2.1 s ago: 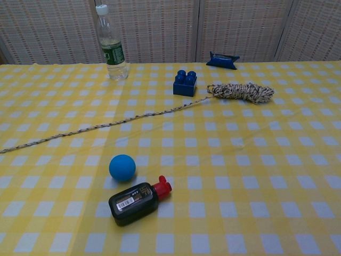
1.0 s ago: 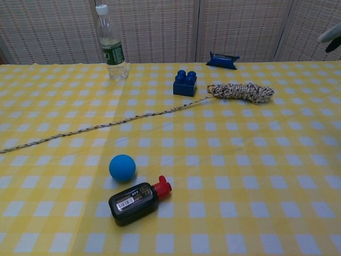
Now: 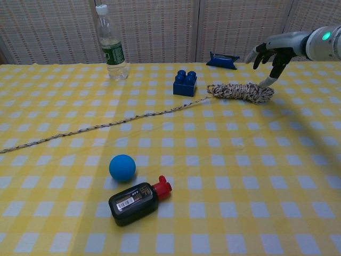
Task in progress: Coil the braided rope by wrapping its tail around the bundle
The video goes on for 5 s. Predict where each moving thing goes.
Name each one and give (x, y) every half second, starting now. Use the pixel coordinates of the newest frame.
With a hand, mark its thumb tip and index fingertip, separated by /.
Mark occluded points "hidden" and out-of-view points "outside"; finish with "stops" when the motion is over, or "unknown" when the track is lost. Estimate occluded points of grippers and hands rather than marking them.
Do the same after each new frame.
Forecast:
braided rope bundle: (226, 93) (226, 93) (227, 93) (229, 95) (218, 87) (215, 66) (222, 55) (223, 58) (224, 62) (227, 64) (229, 66)
left robot hand: outside outside outside outside outside outside (0, 105)/(6, 89) (14, 126)/(23, 111) (25, 143)/(32, 129) (30, 147)/(36, 137) (32, 147)/(35, 140)
right robot hand: (260, 85)/(247, 62) (248, 97)/(238, 76) (247, 101)/(240, 83) (245, 99)/(241, 86) (233, 90)/(230, 77) (233, 71)/(230, 54) (243, 61)/(239, 41) (243, 64)/(237, 44) (244, 68)/(239, 48) (246, 70)/(241, 51) (247, 72)/(242, 53)

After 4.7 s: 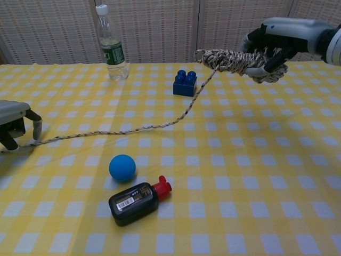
braided rope bundle: (229, 65) (229, 66) (229, 66) (226, 62) (201, 54) (150, 49) (117, 42) (100, 49) (106, 37) (125, 11) (52, 36)
left robot hand: (31, 148)/(36, 138) (32, 147)/(35, 141) (34, 147)/(34, 142) (33, 130)/(31, 126) (29, 78)/(25, 73) outside outside outside outside (63, 21)/(61, 14) (48, 38)/(45, 33)
right robot hand: (247, 71)/(241, 52) (247, 72)/(242, 53) (247, 72)/(243, 53) (245, 69)/(240, 49) (222, 61)/(216, 40) (171, 57)/(167, 35) (135, 50)/(132, 27) (118, 59)/(113, 33) (120, 48)/(115, 19) (132, 15)/(128, 3) outside

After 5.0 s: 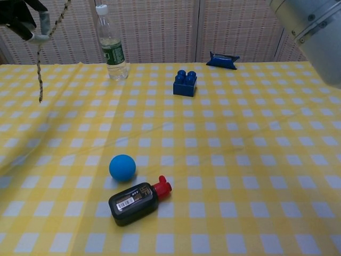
braided rope bundle: (52, 36) (51, 45) (77, 46) (113, 24) (138, 7) (120, 13) (120, 12) (139, 2) (62, 31) (40, 25) (89, 18)
left robot hand: (48, 38)/(45, 33) (30, 49)/(26, 44) (22, 18)/(17, 12) outside outside outside outside outside (49, 21)/(46, 15) (43, 15)/(39, 9) outside
right robot hand: outside outside outside outside (138, 2)/(135, 0) (115, 16)/(112, 0) (114, 15)/(112, 0) outside outside outside outside

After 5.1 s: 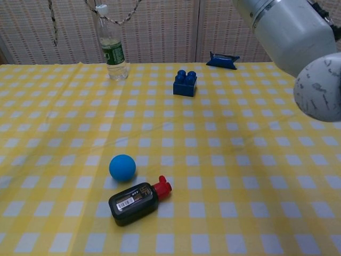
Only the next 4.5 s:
braided rope bundle: (101, 17) (133, 3) (107, 12) (107, 11) (119, 9) (78, 32) (132, 44) (141, 40) (214, 10) (248, 6)
left robot hand: outside outside outside outside outside outside (60, 16)/(58, 11) (49, 29)/(44, 23) outside outside
right robot hand: outside (132, 0)/(129, 0) (113, 24)/(110, 0) (106, 18)/(104, 0) (125, 0)/(121, 0) outside outside outside outside (238, 0)/(234, 0)

